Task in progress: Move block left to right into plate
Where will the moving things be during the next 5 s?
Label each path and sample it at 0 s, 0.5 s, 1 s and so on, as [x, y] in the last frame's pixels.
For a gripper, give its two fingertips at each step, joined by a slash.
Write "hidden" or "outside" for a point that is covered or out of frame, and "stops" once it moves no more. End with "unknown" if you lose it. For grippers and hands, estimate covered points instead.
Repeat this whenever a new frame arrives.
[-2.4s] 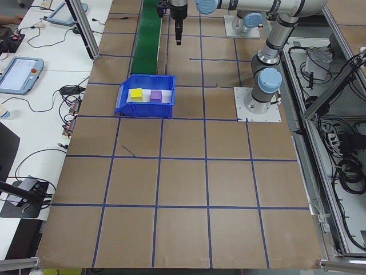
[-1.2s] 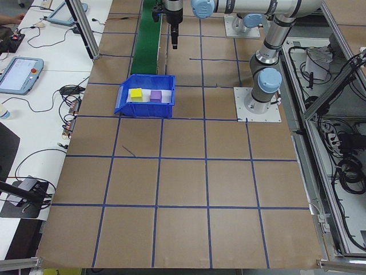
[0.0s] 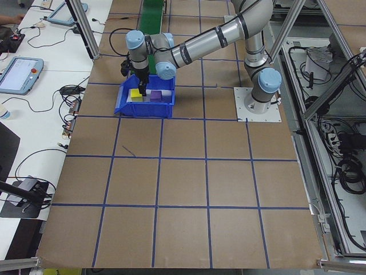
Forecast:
purple block: [156, 96] [156, 96] [156, 96] [153, 88] [148, 77] [143, 65] [139, 56] [139, 53] [142, 53] [144, 53] [145, 50]
robot's left gripper: [144, 95]/[147, 83] [150, 100]/[152, 88] [154, 100]/[154, 97] [156, 97]/[156, 95] [147, 84]/[147, 81] [141, 66]/[141, 64] [135, 54]/[135, 51] [141, 58]/[142, 51] [142, 59]/[143, 48] [140, 57]/[141, 46] [131, 79]/[132, 67]

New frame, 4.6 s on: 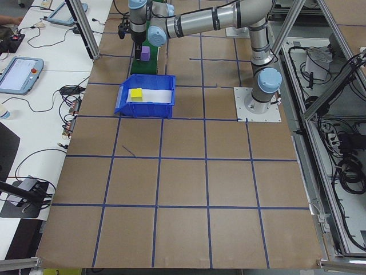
purple block: [145, 53] [145, 50] [145, 46] [146, 43] hidden hidden hidden hidden hidden hidden hidden
yellow block: [136, 95] [136, 95] [136, 95] [136, 94] [137, 88] [138, 81] [139, 65] [141, 55] [143, 57] stops
robot's left gripper: [138, 61]/[140, 50] [130, 82]/[132, 70] [134, 98]/[132, 86] [138, 100]/[137, 94] [138, 97]/[138, 95] [139, 85]/[139, 83] [143, 61]/[143, 59] [143, 56]/[143, 55] [144, 63]/[145, 55] [146, 64]/[147, 53] [150, 52]/[151, 42]
robot's right gripper: outside outside outside outside outside outside outside [158, 3]/outside outside [149, 3]/outside [149, 7]/[151, 4]

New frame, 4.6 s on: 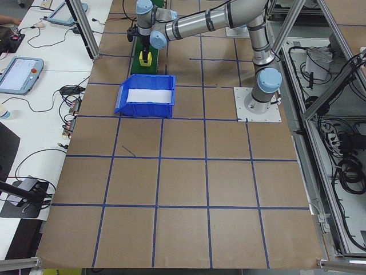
yellow block: [145, 59] [146, 55] [147, 52] [147, 49] [147, 45] [148, 42] [148, 39] [149, 36] [149, 33] [149, 30] [150, 27]
robot's left gripper: [146, 62]/[147, 52] [153, 51]/[153, 40] [169, 48]/[168, 37] [173, 47]/[172, 36] [174, 44]/[173, 34] stops
robot's right gripper: [149, 4]/outside [149, 8]/[151, 4] [148, 11]/[151, 8] [147, 13]/[149, 11] [150, 17]/[151, 15] [151, 15]/[152, 14] [154, 1]/outside outside outside stops

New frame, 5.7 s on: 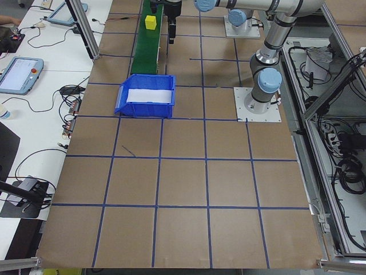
yellow block: [150, 22] [151, 20] [151, 18] [151, 16] [151, 15] hidden hidden hidden hidden hidden hidden
robot's right gripper: outside outside [149, 7]/[153, 7] [149, 12]/[152, 12] [150, 17]/[152, 17] [150, 13]/[151, 13] [159, 1]/outside outside outside outside outside

